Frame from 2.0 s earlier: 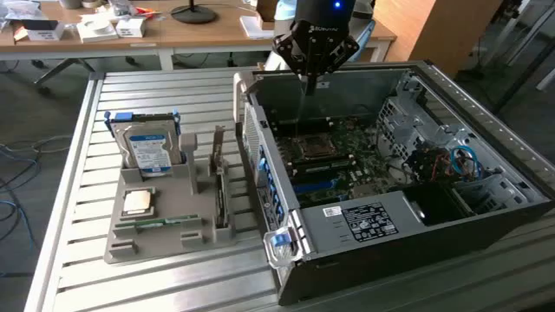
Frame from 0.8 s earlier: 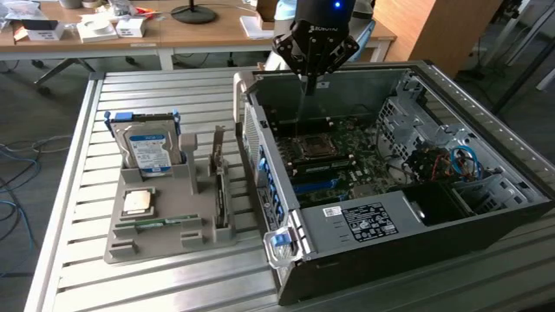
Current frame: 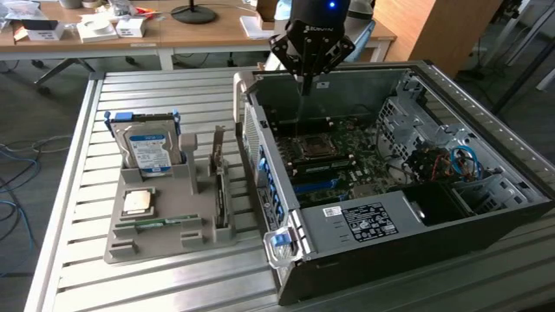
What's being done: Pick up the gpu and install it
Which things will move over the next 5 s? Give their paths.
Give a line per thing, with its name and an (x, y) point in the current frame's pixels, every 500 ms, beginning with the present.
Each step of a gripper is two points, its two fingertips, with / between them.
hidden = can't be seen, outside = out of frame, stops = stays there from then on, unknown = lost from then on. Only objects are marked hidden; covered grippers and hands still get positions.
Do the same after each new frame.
gripper: (302, 91)/(302, 91) (296, 92)/(296, 92) (287, 92)/(287, 92) (278, 93)/(277, 93) (268, 94)/(268, 94) (258, 94)/(257, 94) (247, 95)/(247, 95) (236, 95)/(236, 95) (226, 96)/(226, 96) (221, 96)/(220, 96) (220, 97)/(220, 97)

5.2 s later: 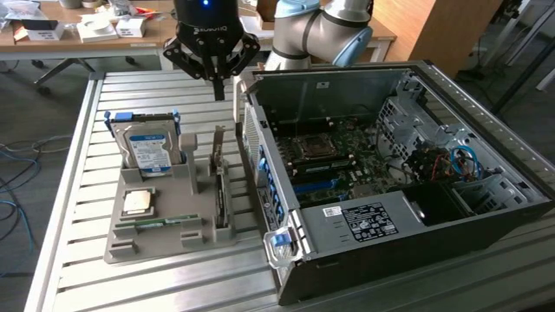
gripper: (220, 97)/(220, 97) (220, 97)/(220, 97) (220, 97)/(219, 97) (218, 98)/(218, 98) (218, 98)/(217, 98) (218, 99)/(218, 99) (218, 101)/(218, 101) (218, 101)/(218, 101) (217, 103)/(217, 103) (217, 106)/(216, 106) (217, 111)/(216, 111)

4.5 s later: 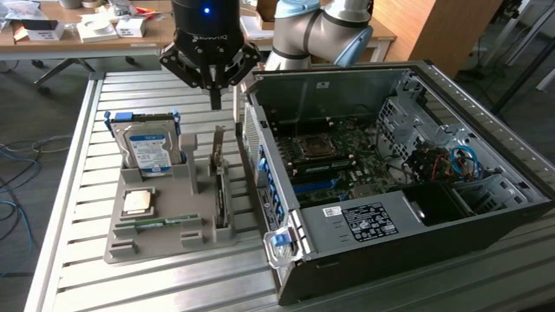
gripper: (217, 106)/(216, 106) (217, 111)/(216, 111) (216, 117)/(216, 117) (215, 121)/(215, 121) (215, 123)/(215, 123) (215, 123)/(215, 124) (215, 123)/(215, 124) (217, 123)/(213, 124) (224, 123)/(206, 124) (228, 122)/(201, 124) (228, 124)/(201, 126)

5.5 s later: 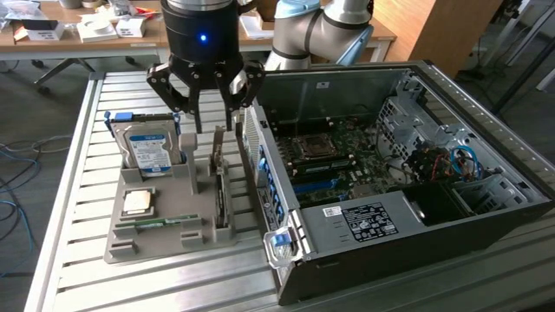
gripper: (228, 128)/(202, 130) (228, 132)/(203, 135) (229, 137)/(203, 139) (229, 141)/(204, 143) (229, 145)/(204, 147) (229, 149)/(205, 151) (229, 153)/(205, 155) (229, 157)/(206, 159) (230, 160)/(206, 163) (230, 164)/(207, 166) (230, 165)/(207, 168)

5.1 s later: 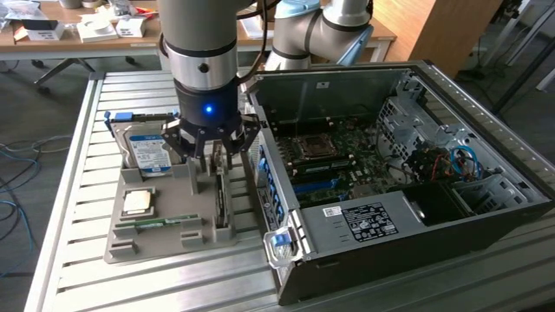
gripper: (230, 165)/(207, 168) (231, 166)/(209, 168) (232, 169)/(209, 172) (232, 173)/(210, 175) (232, 176)/(210, 178) (232, 179)/(211, 182) (232, 182)/(211, 184) (232, 182)/(211, 185) (233, 185)/(211, 187) stops

